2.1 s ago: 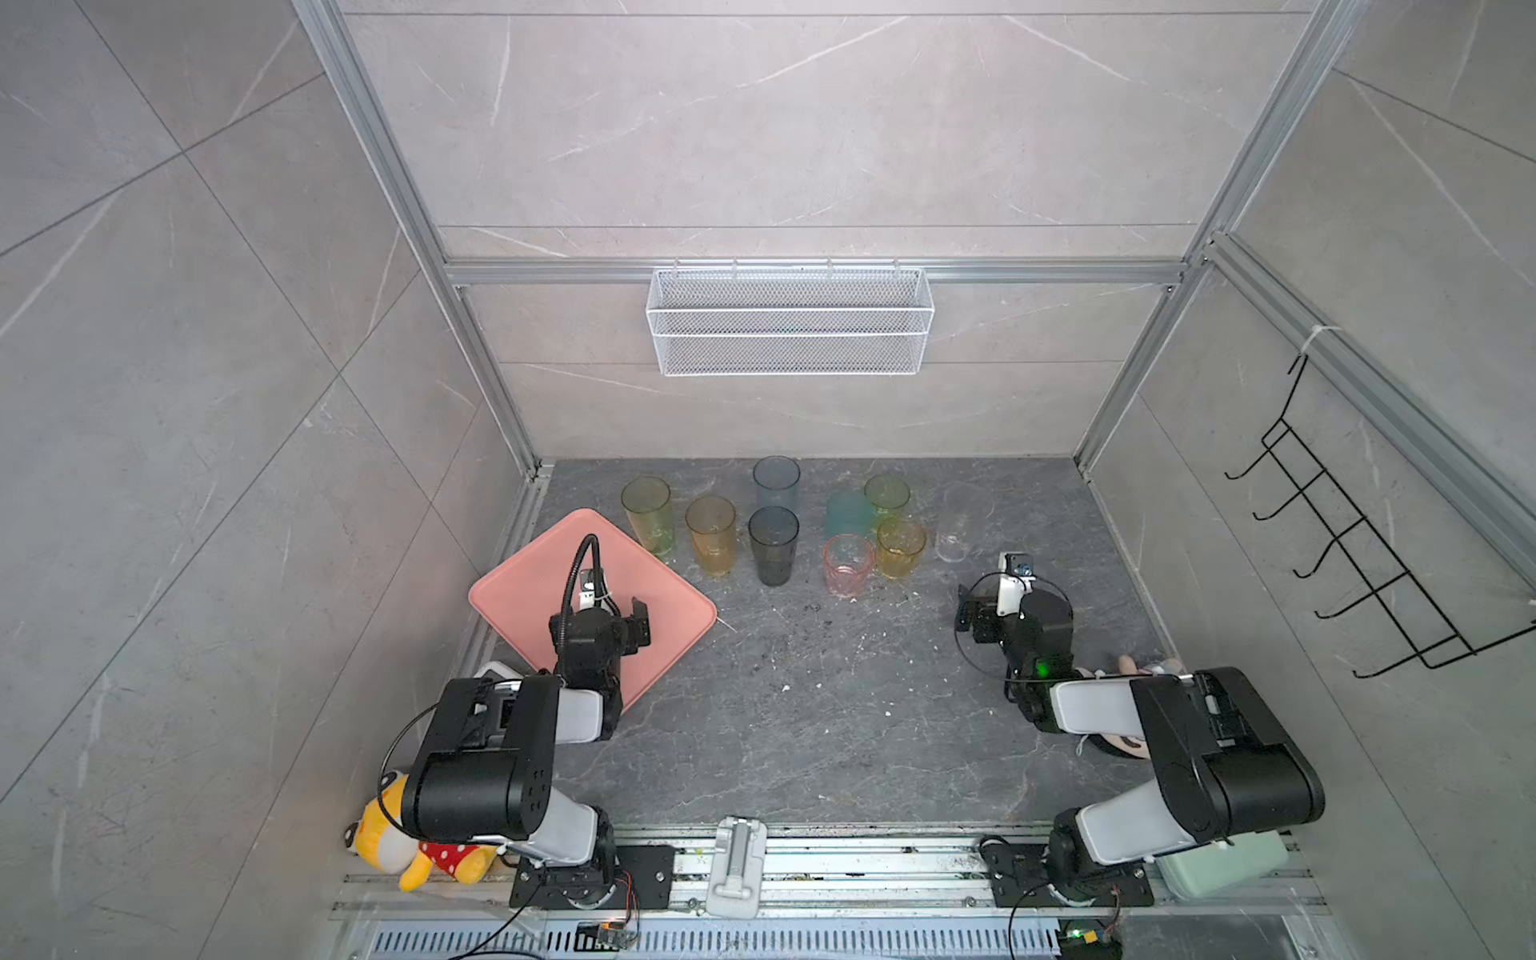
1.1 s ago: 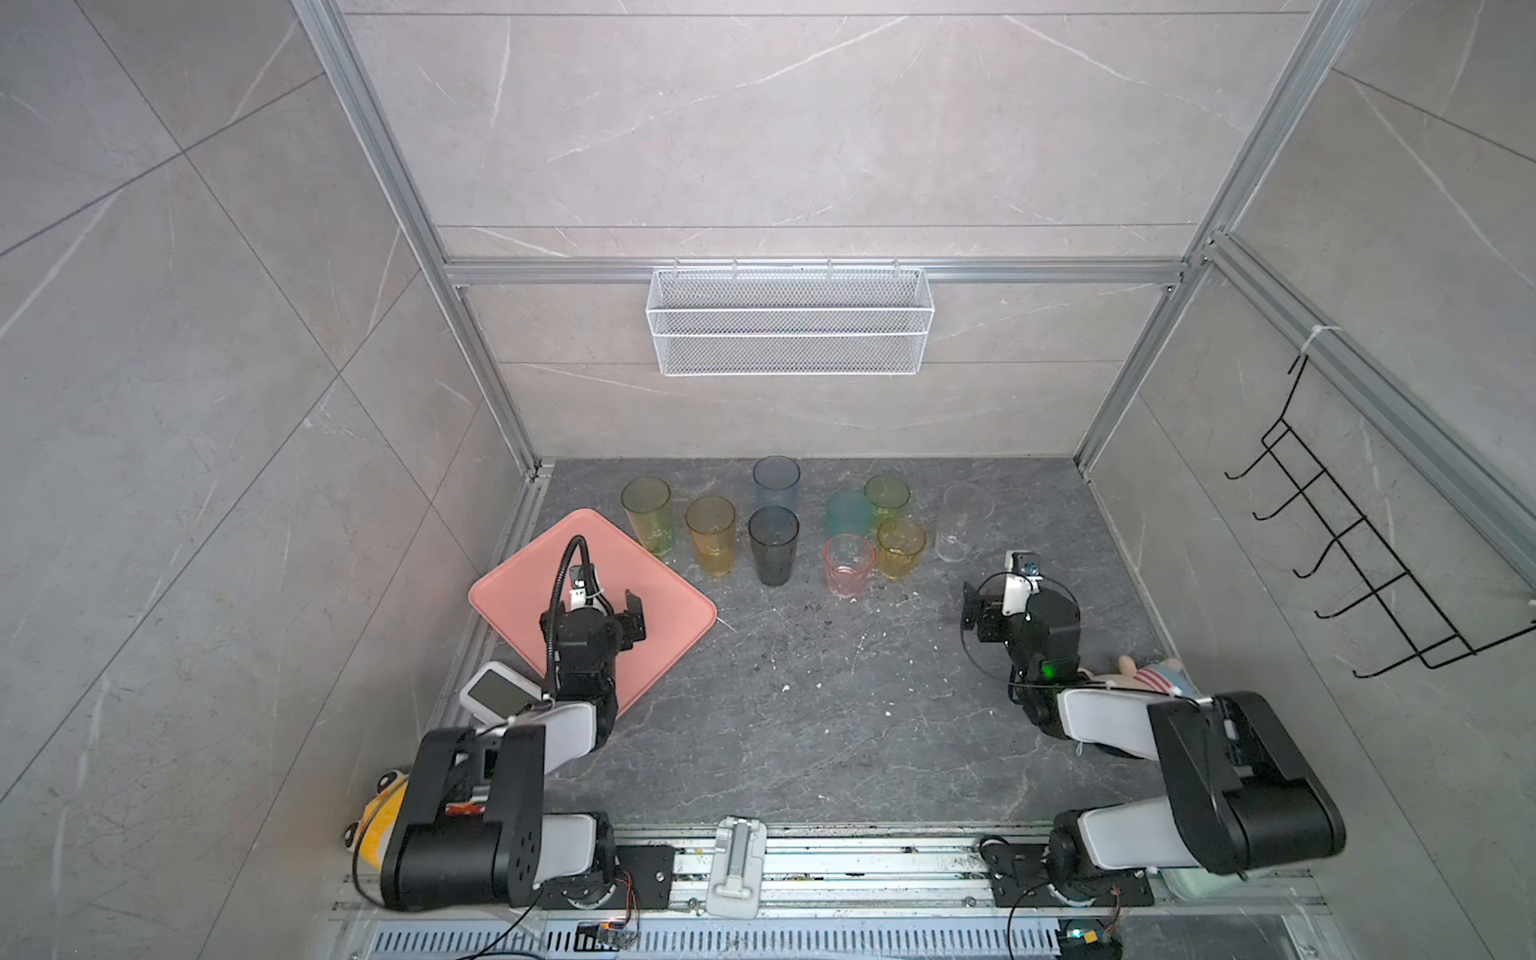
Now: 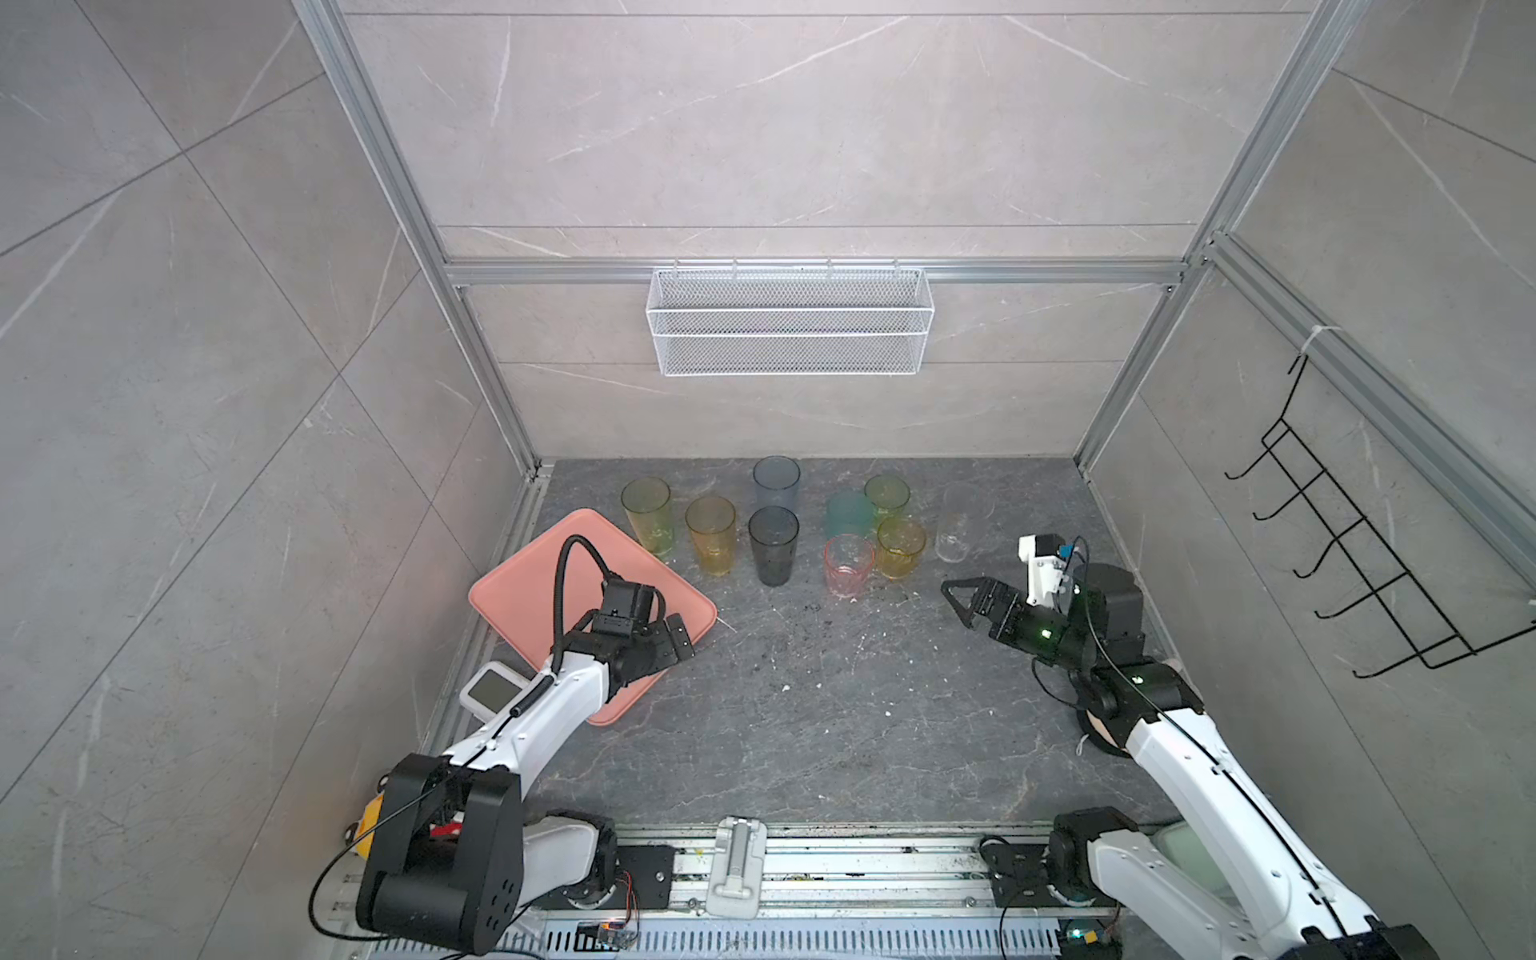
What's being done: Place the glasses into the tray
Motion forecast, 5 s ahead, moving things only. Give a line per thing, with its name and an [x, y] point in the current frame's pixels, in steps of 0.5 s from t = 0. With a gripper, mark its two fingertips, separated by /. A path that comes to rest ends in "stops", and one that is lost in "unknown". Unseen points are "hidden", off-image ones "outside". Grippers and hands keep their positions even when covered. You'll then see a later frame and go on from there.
pink tray: [593, 612] [593, 612] [602, 622] [617, 631] [634, 642] [641, 646] [641, 646] [641, 646] [644, 647] [651, 649] [671, 657]
robot's left gripper: [625, 669]/[680, 640] [645, 685]/[699, 660] [681, 680]/[732, 667] [709, 681]/[759, 674] [739, 688]/[782, 684] [682, 677]/[730, 667] [627, 714]/[678, 694] [589, 720]/[635, 691] stops
robot's right gripper: [943, 587]/[978, 603] [922, 608]/[956, 622] [912, 613]/[948, 626] [910, 619]/[948, 633] [911, 629]/[951, 644] [840, 666]/[887, 670] [747, 692]/[801, 685] [720, 687]/[768, 681] [717, 690]/[760, 684] [729, 692]/[752, 688] [772, 694]/[784, 692]

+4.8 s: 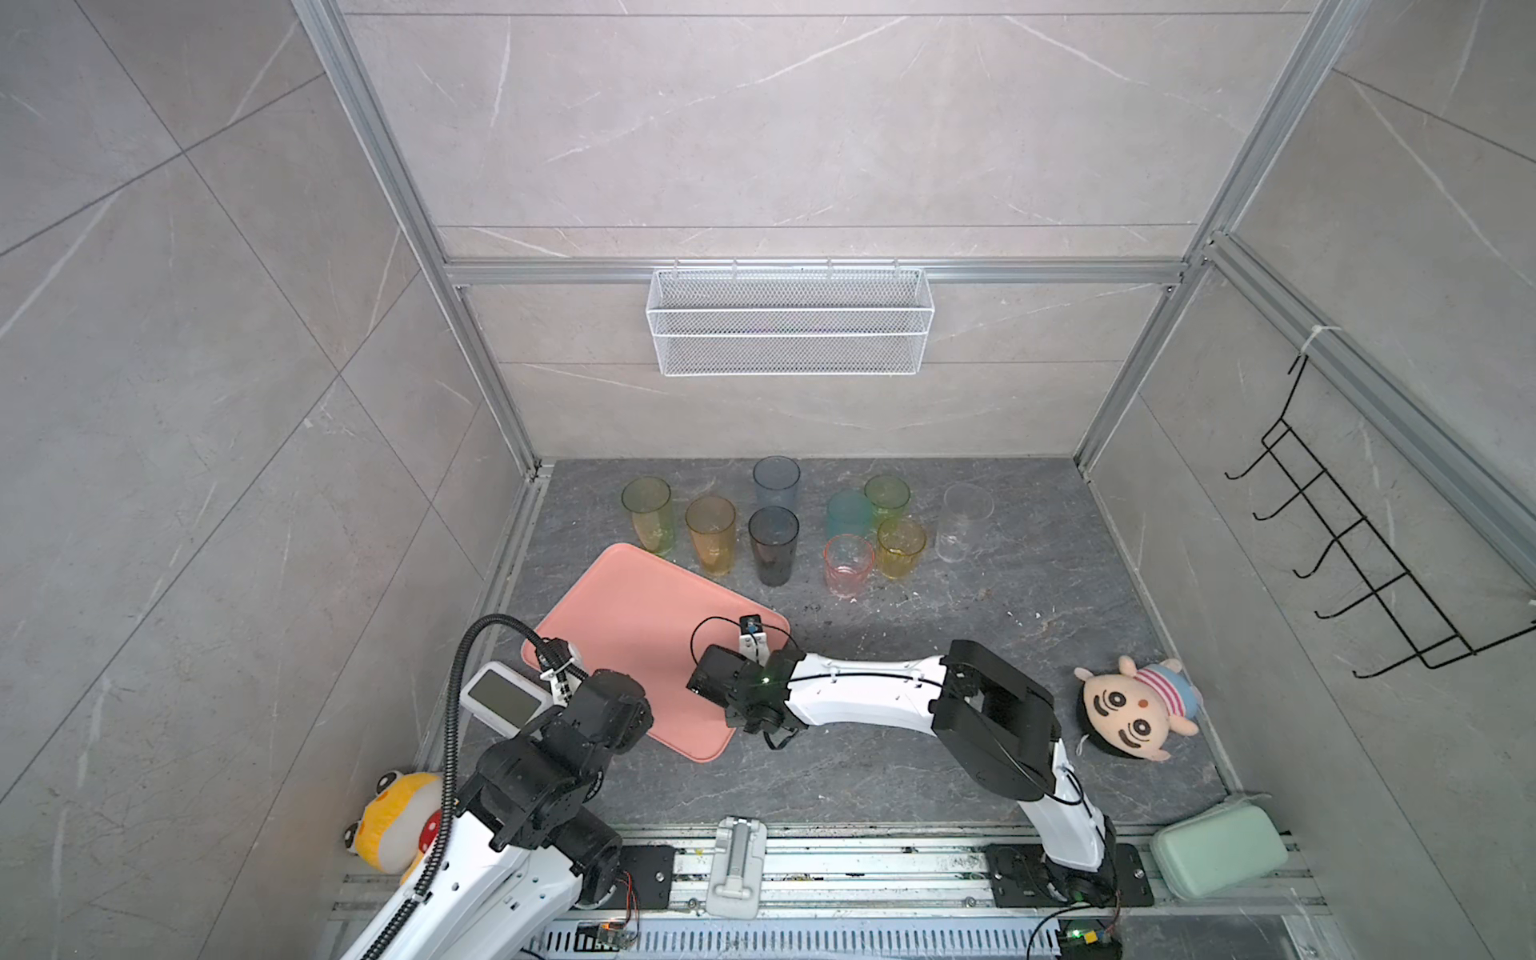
pink tray: [655, 650] [696, 668] [736, 685] [772, 698] [791, 699] stops
robot's left gripper: [585, 719]/[631, 690] [586, 719]/[632, 690] [597, 712]/[643, 685] [609, 705]/[655, 679] [616, 701]/[662, 676] [619, 698]/[665, 674] [624, 680]/[672, 656] [628, 632]/[688, 609] [614, 588]/[676, 556] [606, 533]/[656, 496] [607, 509]/[649, 481]
robot's right gripper: [747, 694]/[765, 692] [811, 700]/[823, 699] [862, 706]/[869, 705] [898, 696]/[900, 696] [911, 692]/[912, 692] [914, 698]/[920, 697] [904, 679]/[926, 676] [886, 605]/[916, 600] [865, 586]/[908, 574] [851, 596]/[893, 583] [843, 597]/[884, 584]

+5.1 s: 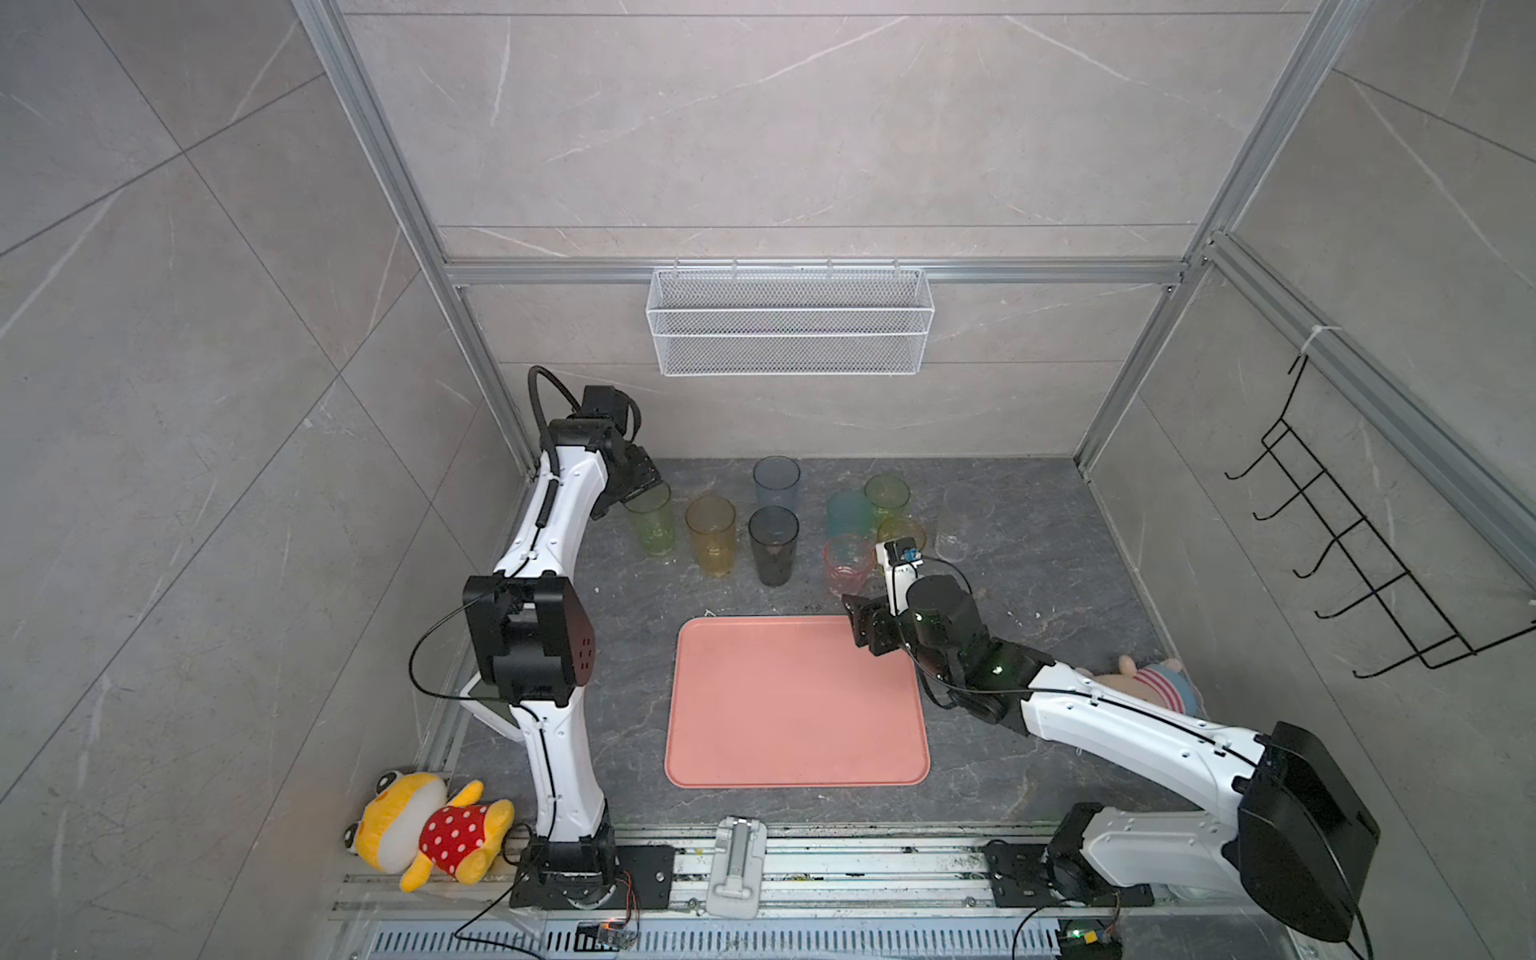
tall yellow-green glass: [648, 511] [649, 512] [650, 513] [650, 514] [648, 516] [637, 517] [629, 531] [655, 580] [682, 601] [698, 615] [698, 617]
robot's left gripper: [607, 508]/[645, 483] [615, 512]/[637, 498] [623, 515]/[638, 506] [625, 515]/[635, 509] [625, 528]/[632, 524] [612, 528]/[616, 526] [590, 545]/[595, 543] [625, 589]/[630, 588] [659, 605]/[665, 604] [671, 614]/[676, 613] [671, 614]/[676, 614]

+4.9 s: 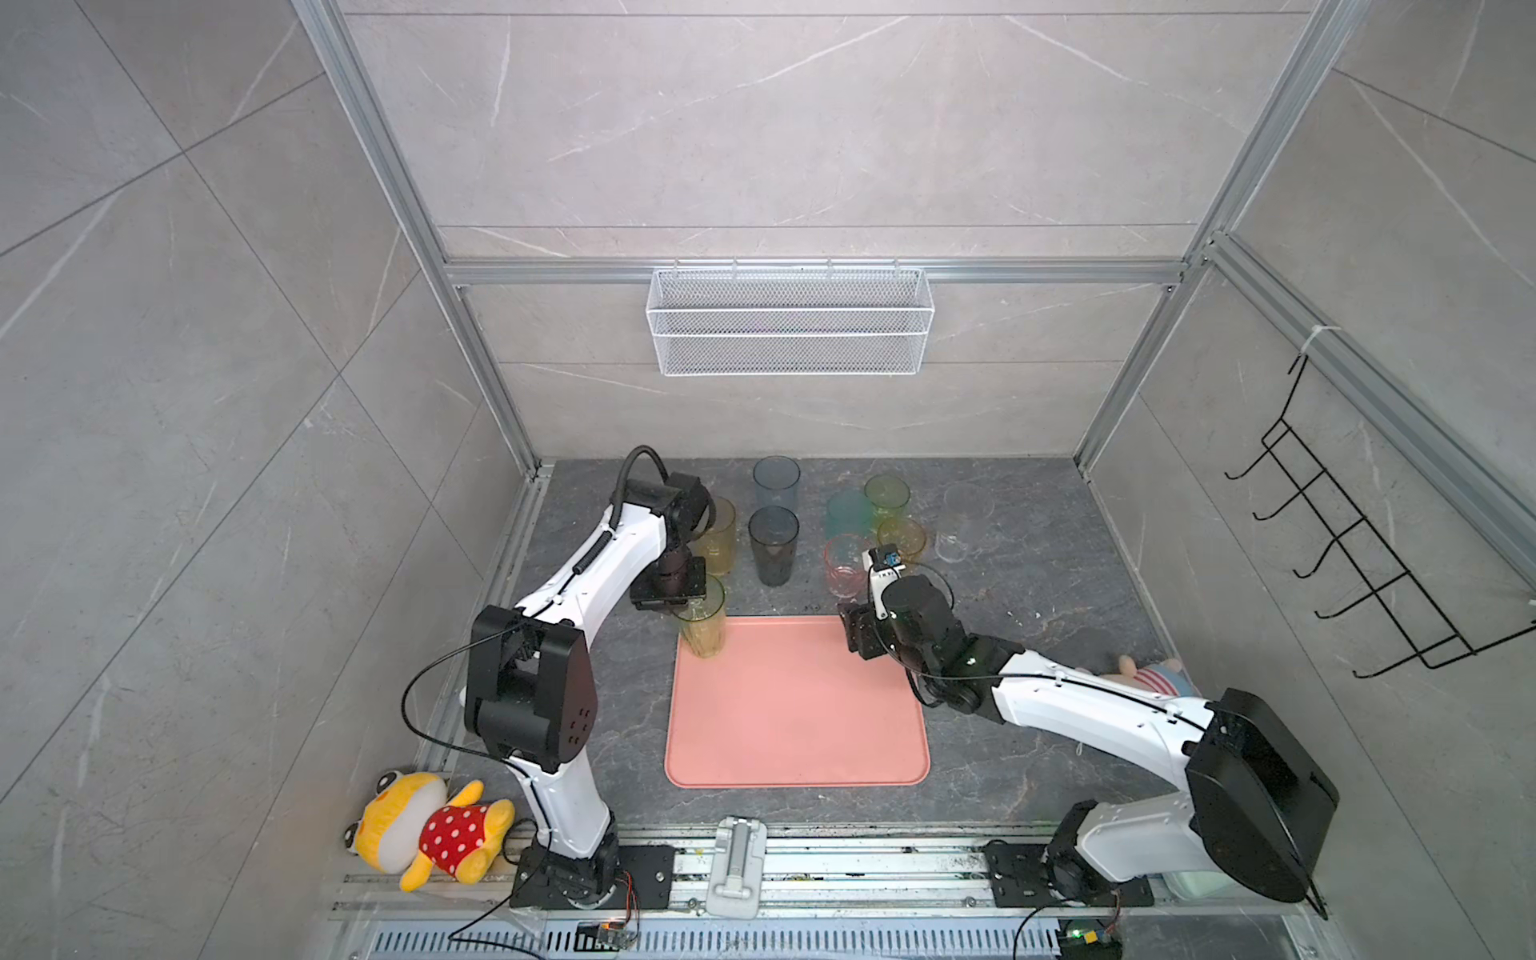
robot's left gripper: [671, 614]/[676, 613] [672, 617]/[677, 617] [665, 613]/[692, 609] [646, 587]/[693, 581] [639, 527]/[694, 518] [667, 508]/[717, 500] [662, 524]/[708, 512] [672, 535]/[705, 524] [682, 532]/[702, 525] [686, 532]/[697, 528] [687, 532]/[691, 531]

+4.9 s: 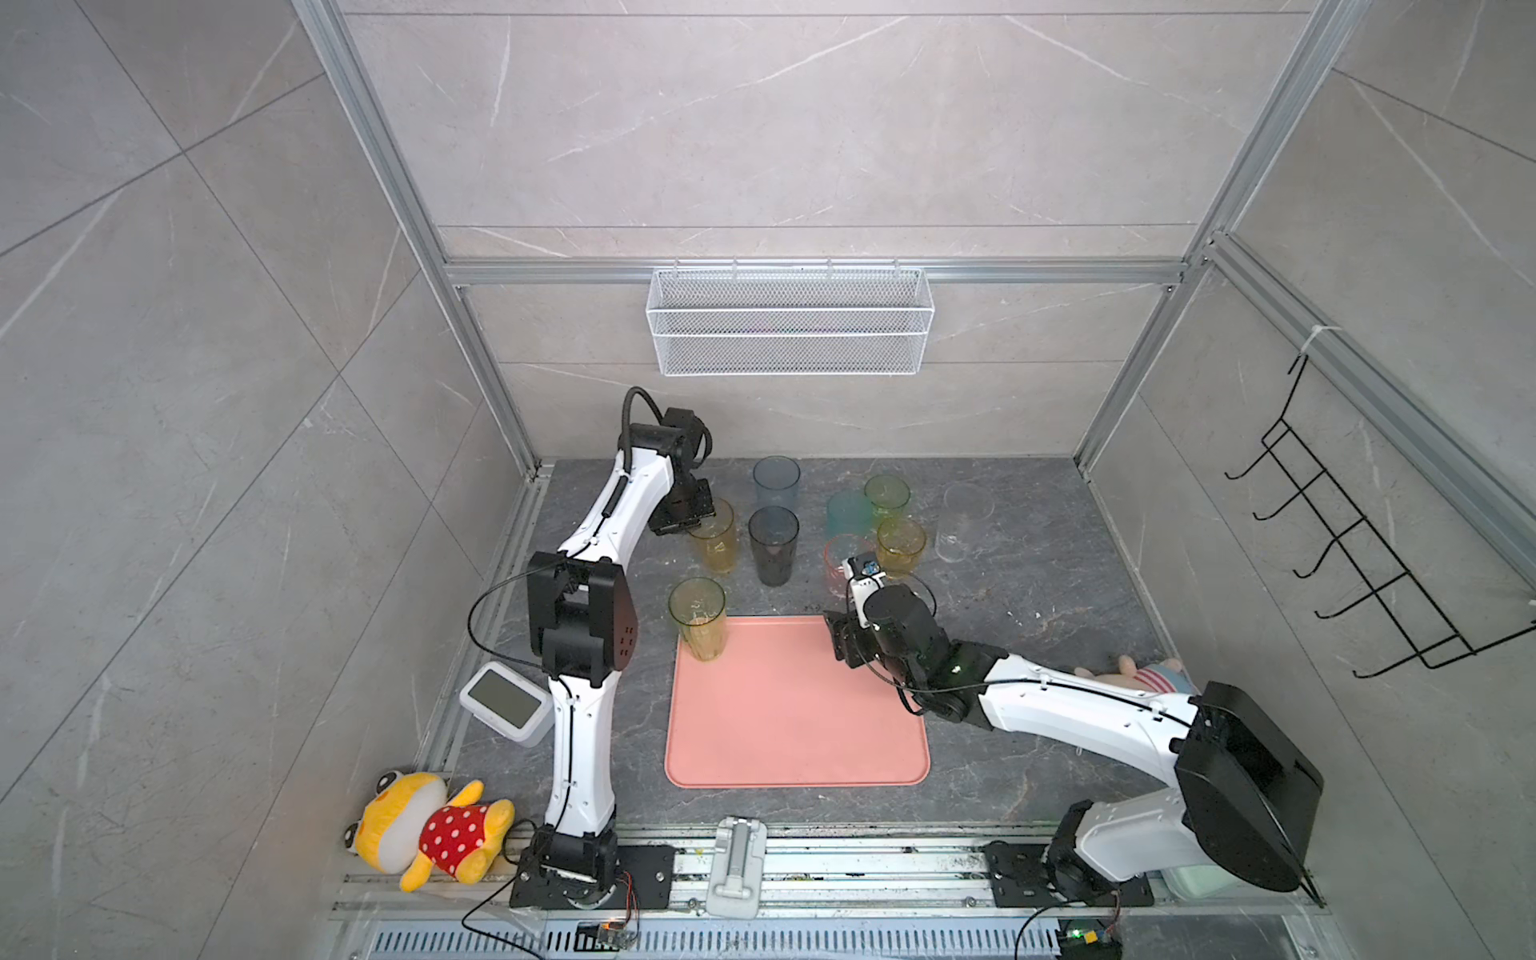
tall amber glass: [713, 533] [706, 521] [689, 526] [656, 561] [631, 625] [639, 670] [672, 677] [690, 672] stops
robot's left gripper: [687, 532]/[691, 530] [682, 527]/[685, 526] [661, 519]/[665, 518] [619, 556]/[624, 555] [595, 628]/[600, 627] [600, 674]/[605, 673] [637, 677]/[642, 677] [658, 673]/[663, 672] stops

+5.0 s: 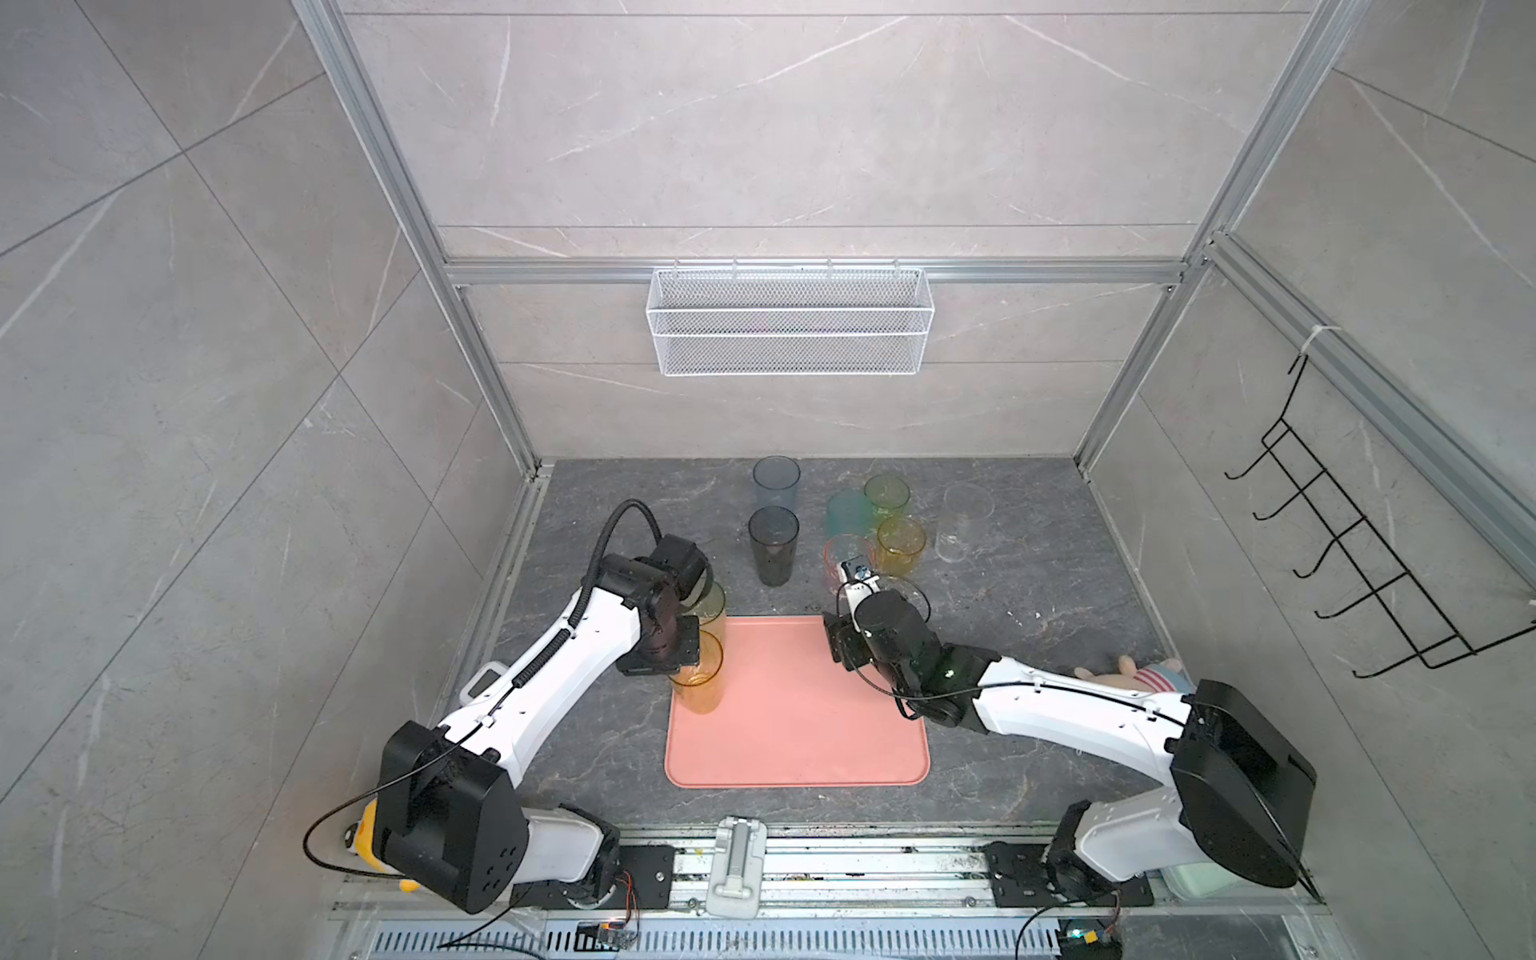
robot's left gripper: [663, 668]/[667, 667] [654, 667]/[677, 664] [643, 645]/[685, 638] [624, 596]/[675, 588] [662, 528]/[710, 520] [701, 500]/[745, 492] [721, 504]/[762, 497] [732, 516]/[772, 510] [742, 526]/[775, 520] [749, 533]/[769, 530] [753, 534]/[757, 534]
robot's right gripper: [824, 615]/[863, 599] [824, 615]/[863, 599] [824, 615]/[863, 599] [826, 611]/[865, 595] [842, 603]/[884, 589] [852, 597]/[897, 585] stops

